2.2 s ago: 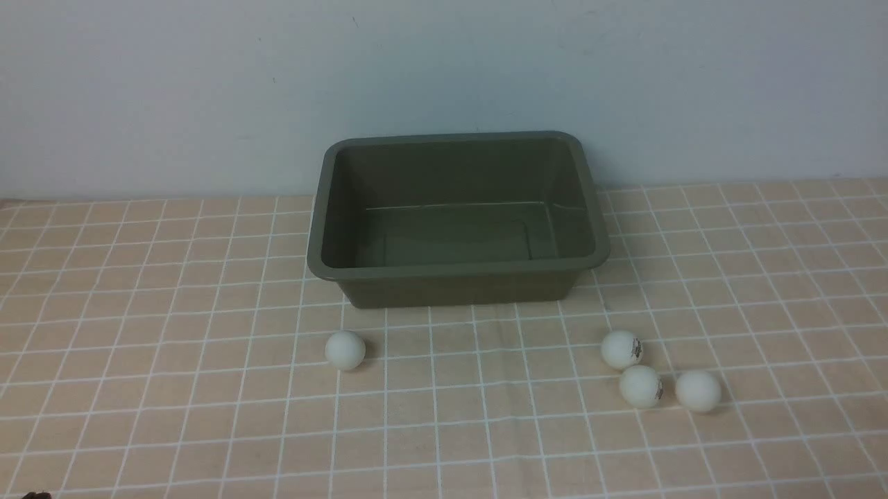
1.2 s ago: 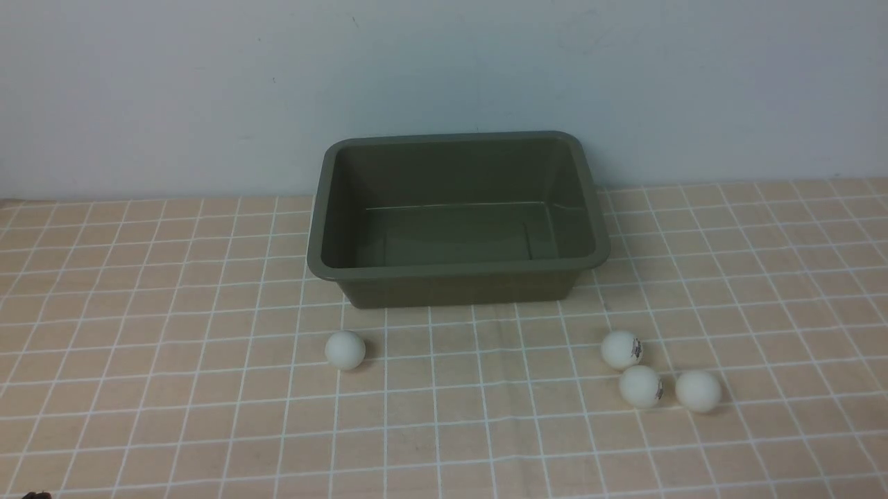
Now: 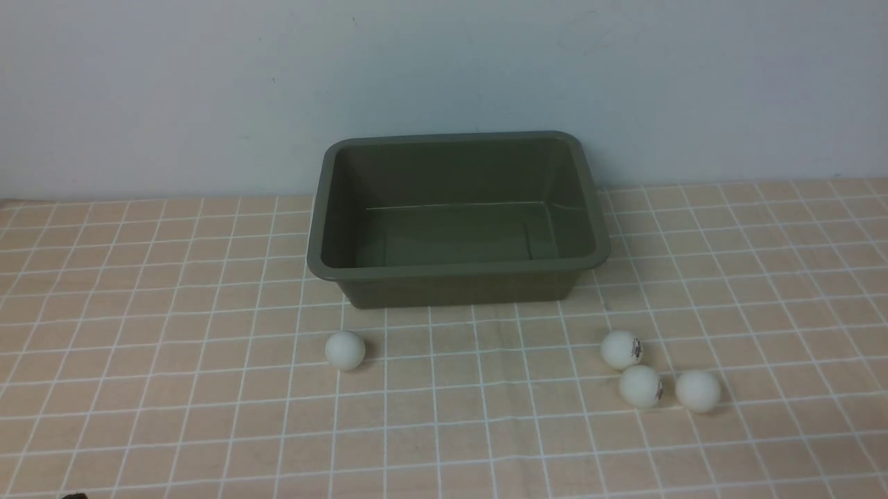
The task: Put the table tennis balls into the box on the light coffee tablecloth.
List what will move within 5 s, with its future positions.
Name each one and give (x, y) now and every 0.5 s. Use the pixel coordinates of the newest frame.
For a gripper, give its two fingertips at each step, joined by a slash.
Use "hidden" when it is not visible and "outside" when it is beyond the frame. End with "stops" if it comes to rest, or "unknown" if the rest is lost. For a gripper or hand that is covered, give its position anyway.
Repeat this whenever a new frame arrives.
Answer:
white table tennis ball: (698, 391) (698, 391) (698, 391) (698, 391) (698, 391) (698, 391) (698, 391) (701, 391) (705, 384) (685, 320) (587, 164)
robot's left gripper: outside (72, 462)/(72, 462) outside (176, 376)/(176, 376) (207, 343)/(207, 343) (270, 318)/(270, 318) (292, 331)/(302, 334) (289, 319)/(307, 324) (290, 315)/(308, 321) (297, 326)/(328, 334) (311, 313)/(348, 324)
robot's right gripper: outside outside outside (815, 340)/(815, 340) (804, 342)/(804, 342) (765, 354)/(766, 354) (708, 340)/(740, 336) (688, 362)/(731, 357) (682, 394)/(722, 389) (670, 327)/(706, 325) (544, 161)/(576, 159)

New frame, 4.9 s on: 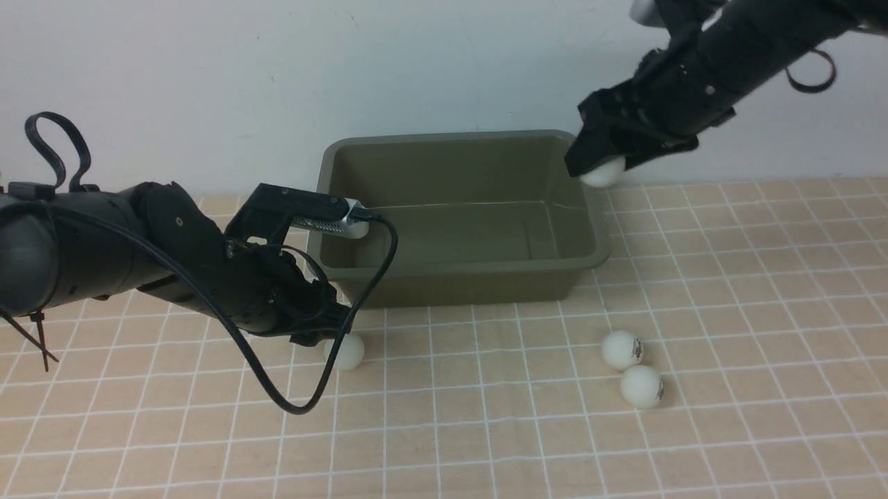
white table tennis ball: (346, 351) (346, 351) hidden hidden hidden hidden hidden hidden hidden (407, 213) (424, 207)
white table tennis ball: (602, 166) (524, 154) (510, 163) (502, 173) (495, 221) (475, 253) (450, 259) (429, 263) hidden hidden (422, 279)
robot's left gripper: (307, 319)/(341, 327) (317, 329)/(360, 342) (324, 348)/(366, 360) (342, 348)/(373, 355) (353, 317)/(385, 326) (352, 222)/(385, 231) (387, 194)/(418, 201) (394, 221)/(422, 228) (401, 213)/(429, 223) (403, 192)/(438, 205) (405, 54)/(412, 57)
robot's right gripper: (576, 168)/(609, 168) (501, 155)/(530, 154) (483, 171)/(511, 171) (478, 174)/(506, 174) (478, 205)/(506, 205) (476, 200)/(515, 201) outside (737, 157)/(799, 149) (669, 352)/(722, 333) (652, 374)/(706, 356) (628, 388)/(678, 372)

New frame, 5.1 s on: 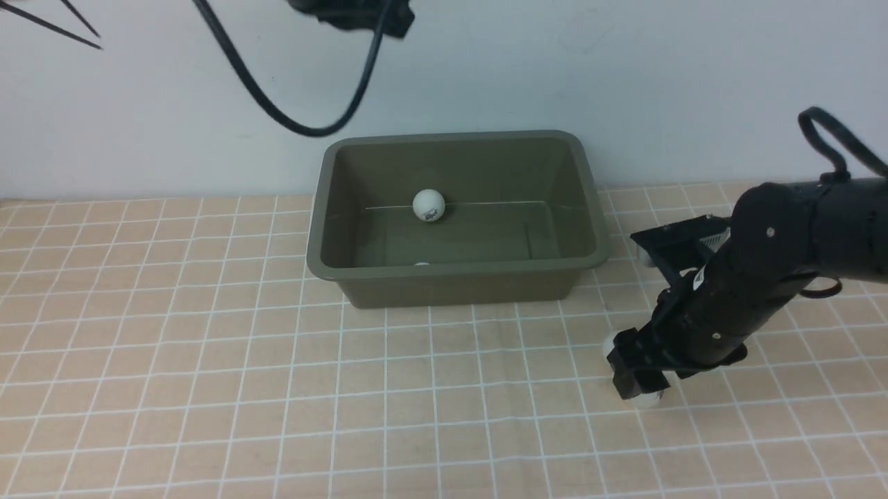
white table tennis ball: (422, 279) (398, 280) (398, 280) (411, 278) (420, 276) (418, 276) (410, 277) (405, 277) (411, 277) stops
white table tennis ball: (642, 388) (644, 398) (596, 274) (549, 226) (514, 232) (482, 259) (441, 258) (420, 253) (422, 252) (435, 254) (448, 256)
robot's left gripper: (403, 22)/(404, 23) outside outside outside outside outside (38, 309)/(38, 309) (48, 302)/(48, 302) stops
robot's right gripper: (627, 389)/(676, 373) (627, 408)/(661, 398) (577, 283)/(610, 276) (519, 192)/(550, 185) (496, 229)/(523, 223) (487, 225)/(520, 218) (580, 137)/(622, 120) (646, 257)/(695, 242) (620, 341)/(661, 324) (607, 344)/(647, 327) (606, 366)/(637, 355)

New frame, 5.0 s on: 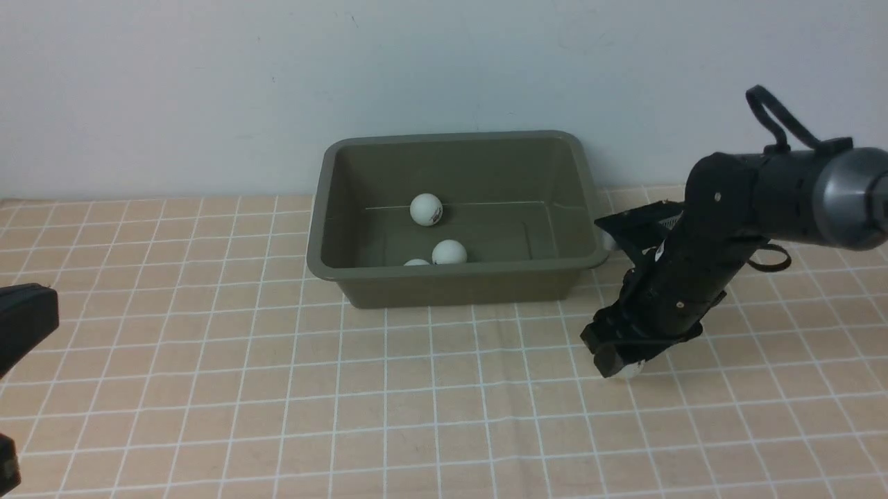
white table tennis ball: (448, 256) (449, 256) (445, 256) (439, 255) (432, 254) stops
white table tennis ball: (623, 359) (572, 266) (509, 221) (477, 257) (467, 255) stops
robot's left gripper: (51, 305)/(51, 305) (51, 304)/(51, 304) (52, 305)/(52, 305) (37, 304)/(37, 304) outside (14, 476)/(14, 476) outside stops
robot's right gripper: (606, 366)/(637, 355) (540, 213)/(572, 207) (496, 221)/(527, 214) (494, 163)/(519, 157) outside outside outside (782, 228)/(783, 228) (784, 276)/(784, 276) outside outside

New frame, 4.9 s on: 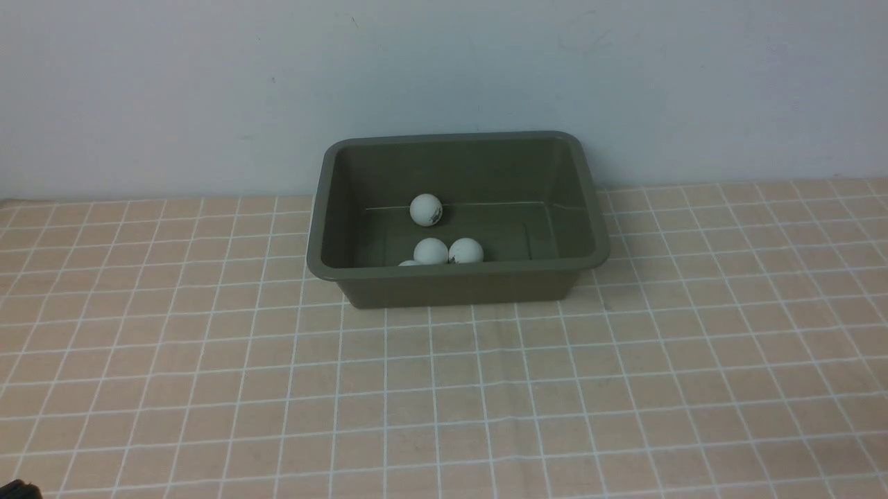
robot's left gripper: outside outside outside outside outside outside (23, 494)/(23, 494) outside stops

